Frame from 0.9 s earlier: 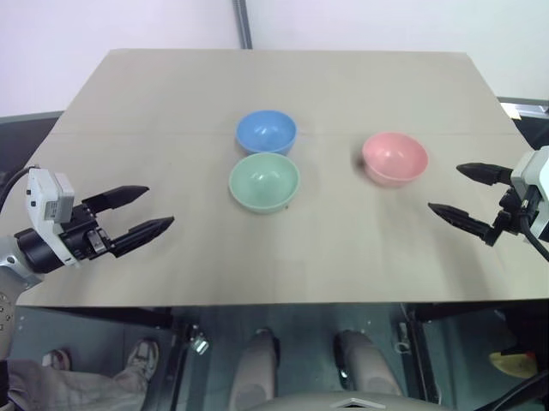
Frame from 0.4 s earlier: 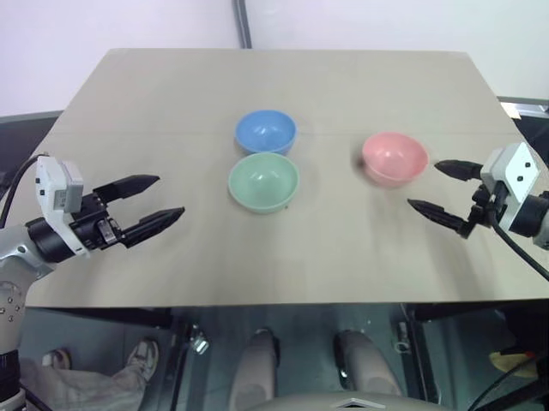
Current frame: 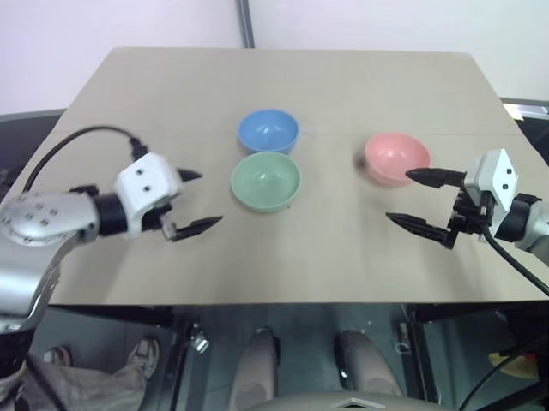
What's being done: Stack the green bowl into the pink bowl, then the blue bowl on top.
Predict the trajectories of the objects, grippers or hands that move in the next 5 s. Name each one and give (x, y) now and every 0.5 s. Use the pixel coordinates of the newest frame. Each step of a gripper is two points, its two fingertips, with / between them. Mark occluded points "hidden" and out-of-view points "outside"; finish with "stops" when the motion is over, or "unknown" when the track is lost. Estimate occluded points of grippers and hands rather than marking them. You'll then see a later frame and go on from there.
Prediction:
pink bowl: (397, 159) (389, 157) (389, 157) (374, 169) (337, 200) (324, 206) (327, 202) (330, 198) (335, 198) stops
green bowl: (266, 182) (258, 182) (258, 182) (259, 182) (260, 182) (257, 182) (247, 180) (236, 178) (234, 176) (231, 175) (276, 164)
left gripper: (202, 176)/(223, 217) (228, 176)/(245, 219) (217, 171)/(227, 216) (201, 176)/(211, 218) (174, 191)/(189, 226) (164, 194)/(182, 226) (166, 192)/(187, 225) (169, 189)/(193, 223) (189, 183)/(209, 213) (223, 197)/(229, 208) (267, 191)/(270, 200)
right gripper: (405, 173)/(385, 213) (395, 161)/(373, 194) (381, 163)/(368, 185) (358, 183)/(353, 192) (327, 222)/(324, 232) (313, 225)/(311, 239) (313, 209)/(311, 232) (312, 192)/(311, 225) (329, 179)/(324, 215) (351, 170)/(339, 203) (369, 165)/(353, 198)

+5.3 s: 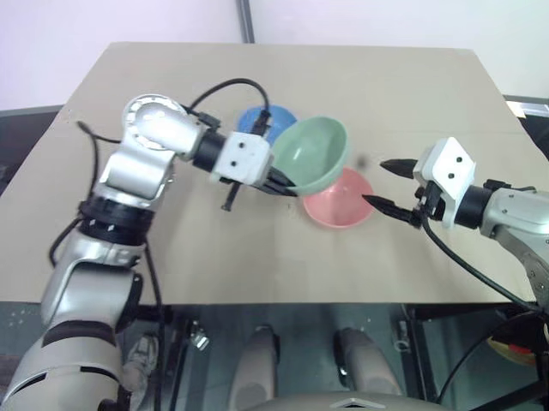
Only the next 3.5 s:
green bowl: (310, 156) (332, 187) (335, 190) (336, 191) (336, 191) (334, 191) (329, 190) (329, 190)
blue bowl: (267, 130) (263, 131) (266, 130) (267, 130) (274, 120) (303, 135) (335, 179) (332, 185)
left gripper: (295, 185)/(298, 194) (302, 158)/(293, 188) (261, 144)/(258, 170) (254, 148)/(252, 163) (268, 145)/(269, 154) (297, 153)/(295, 165) (312, 153)/(305, 184) (268, 143)/(274, 187)
right gripper: (379, 164)/(361, 195) (403, 160)/(380, 191) (367, 148)/(347, 181) (350, 144)/(332, 178) (355, 144)/(336, 178) (374, 142)/(351, 176) (392, 147)/(368, 178) (386, 164)/(361, 205)

